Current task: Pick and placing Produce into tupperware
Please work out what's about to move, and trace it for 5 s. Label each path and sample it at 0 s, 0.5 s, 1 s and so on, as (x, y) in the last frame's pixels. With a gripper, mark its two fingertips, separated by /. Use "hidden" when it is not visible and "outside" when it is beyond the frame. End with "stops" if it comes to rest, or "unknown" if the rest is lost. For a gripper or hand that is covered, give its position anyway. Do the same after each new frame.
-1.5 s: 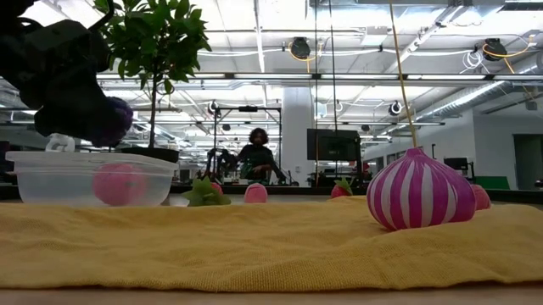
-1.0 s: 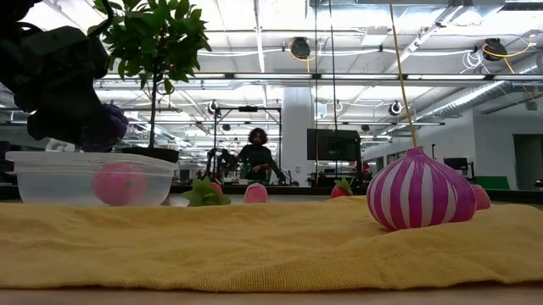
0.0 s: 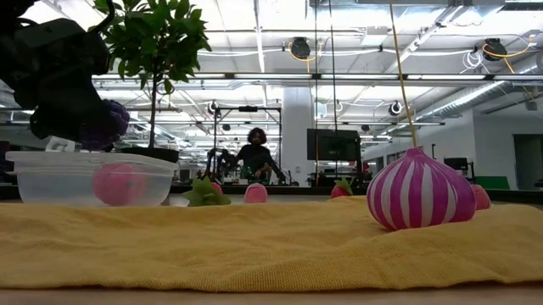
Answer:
purple toy grapes: (104, 125) (104, 126) (103, 127) (84, 174) (80, 183) stops
robot's left gripper: (114, 149)/(119, 134) (113, 149)/(117, 135) (113, 150)/(117, 137) (115, 154)/(122, 135) (139, 49)/(117, 5) outside outside outside outside outside outside
robot's right gripper: outside outside outside outside outside (256, 60)/(255, 77) (256, 116)/(255, 125) (262, 150)/(263, 158) (255, 197)/(257, 202) (250, 202)/(253, 205) (251, 203)/(253, 205)

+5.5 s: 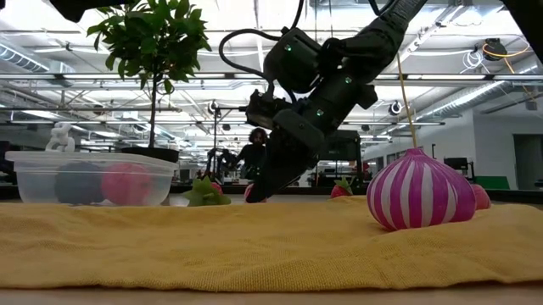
pink toy peach: (256, 195) (243, 106) (221, 12) (213, 0) stops
robot's left gripper: outside outside (159, 29)/outside (180, 50)/(189, 18) (181, 44)/(190, 8) (181, 48)/(184, 5) (197, 35)/outside (179, 74)/(189, 31) (168, 58)/(169, 6) (172, 51)/(175, 19) (187, 52)/(187, 28)
robot's right gripper: (252, 204)/(253, 204) (234, 105)/(234, 111) (211, 9)/(210, 19) outside/(200, 3) stops

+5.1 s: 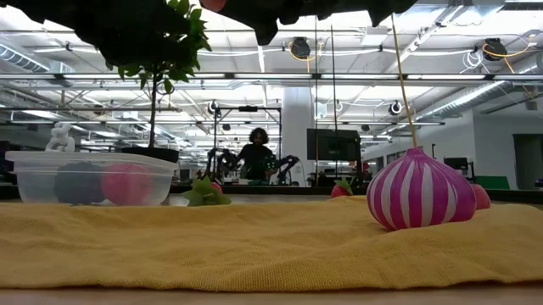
pink toy peach: (214, 0) (212, 1) (210, 8) (207, 16) (207, 17) (208, 18) (207, 20) (208, 19) (207, 13) (207, 8) (208, 8)
robot's left gripper: (189, 53)/(191, 30) (200, 42)/(201, 14) (214, 33)/(216, 12) (216, 30)/(218, 8) (213, 40)/(214, 25) (209, 40)/(211, 32) (209, 39)/(210, 32) (207, 29)/(209, 21) (208, 26)/(211, 17) (214, 28)/(215, 21) (215, 26)/(215, 21)
robot's right gripper: outside/(200, 3) outside/(199, 6) outside/(200, 10) (196, 14)/(195, 25) (195, 11)/(195, 24) (195, 10)/(196, 25) (197, 18)/(199, 36) (197, 9)/(199, 29) (196, 7)/(198, 27) outside/(197, 19) (196, 3)/(198, 24)

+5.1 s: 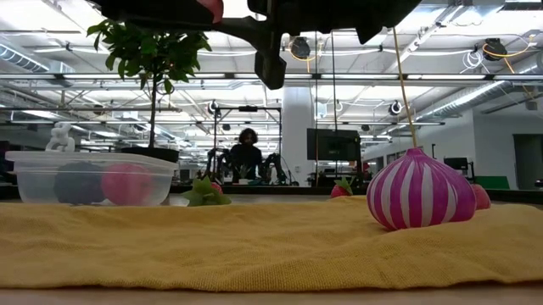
pink toy peach: (208, 8) (209, 6) (208, 4) (207, 2) (206, 0) (184, 1) (147, 23) (121, 61) (111, 101) (92, 114) (72, 129)
robot's left gripper: (215, 24)/(216, 19) (217, 20)/(217, 15) (215, 12)/(216, 10) (215, 11)/(216, 9) (216, 4)/(216, 2) (192, 7)/(193, 6) (163, 14)/(163, 11) (114, 77)/(115, 74) (110, 117)/(114, 114) (84, 126)/(93, 122) (62, 136)/(73, 133)
robot's right gripper: (196, 2)/(198, 23) (197, 6)/(199, 27) (197, 5)/(199, 26) (197, 5)/(199, 27) (197, 5)/(201, 41) (203, 18)/(208, 56) (215, 24)/(216, 59) (218, 35)/(218, 67) (220, 28)/(218, 59) (224, 22)/(220, 54) (225, 24)/(221, 57)

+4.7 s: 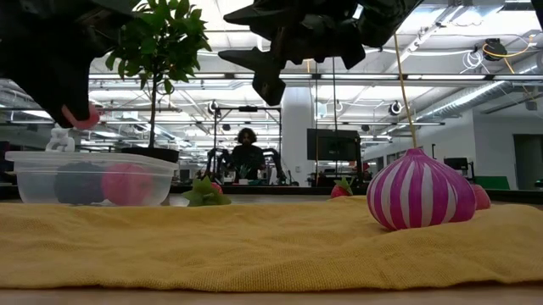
pink toy peach: (81, 114) (65, 139) (71, 143) (77, 147) (81, 150) (81, 175) (77, 193) (71, 194) stops
robot's left gripper: (75, 126)/(84, 122) (56, 149)/(67, 147) (71, 157)/(83, 156) (76, 156)/(87, 154) (72, 156)/(83, 154) (76, 156)/(89, 153) (72, 155)/(100, 149) (128, 69)/(144, 48) outside outside outside
robot's right gripper: (224, 22)/(220, 54) (225, 25)/(221, 57) (225, 25)/(221, 57) (225, 26)/(221, 58) (226, 26)/(221, 58) (226, 27)/(222, 59) (226, 27)/(222, 59) (237, 46)/(231, 75) (294, 57)/(273, 90) (281, 82)/(264, 107) (251, 92)/(239, 116)

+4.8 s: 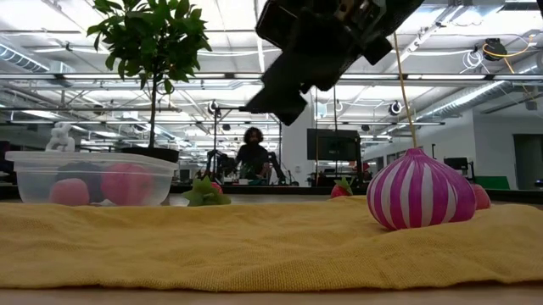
robot's right gripper: (260, 82)/(248, 108) (238, 93)/(228, 117) (281, 158)/(266, 163) (289, 125)/(283, 128) (331, 143)/(333, 145) (336, 151)/(343, 155) (329, 165)/(337, 170) (334, 175)/(342, 178) (339, 181)/(346, 183) (340, 191)/(348, 193) (330, 188)/(338, 191)

